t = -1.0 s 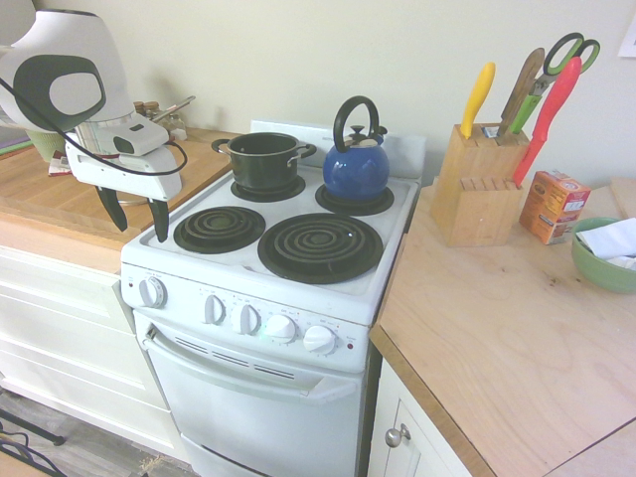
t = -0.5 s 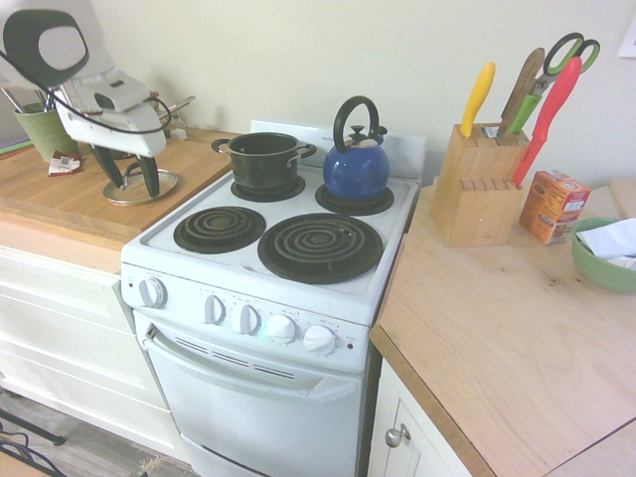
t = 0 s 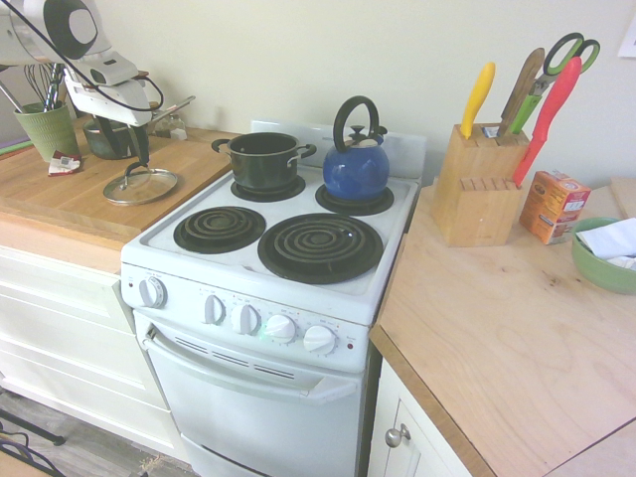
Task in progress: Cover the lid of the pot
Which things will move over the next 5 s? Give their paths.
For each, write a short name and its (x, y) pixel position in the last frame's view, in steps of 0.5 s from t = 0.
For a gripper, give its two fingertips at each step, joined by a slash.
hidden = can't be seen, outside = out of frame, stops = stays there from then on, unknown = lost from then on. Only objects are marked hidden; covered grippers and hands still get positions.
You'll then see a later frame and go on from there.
glass pot lid: (140, 185) (140, 185) (140, 185) (140, 185) (141, 185) (142, 185) (144, 183) (153, 159) (190, 121) (231, 125) (243, 130)
gripper: (145, 161)/(120, 153) (152, 173)/(129, 166) (160, 174)/(137, 167) (148, 179)/(131, 174) (142, 177)/(134, 174) (142, 175)/(142, 175) (144, 175)/(144, 175) (149, 144)/(149, 144) (193, 100)/(193, 100) (237, 115)/(237, 115) (259, 124)/(259, 124)

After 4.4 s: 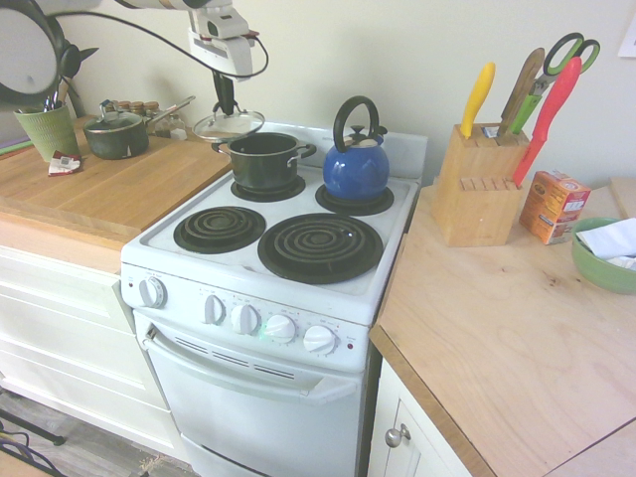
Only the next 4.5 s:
glass pot lid: (229, 124) (241, 129) (253, 134) (261, 138) (257, 139) (260, 140) stops
gripper: (230, 111)/(230, 111) (255, 121)/(255, 121) (262, 126)/(262, 126) (266, 125)/(266, 125) (258, 127)/(258, 127) (261, 123)/(261, 123) (267, 129)/(267, 129) stops

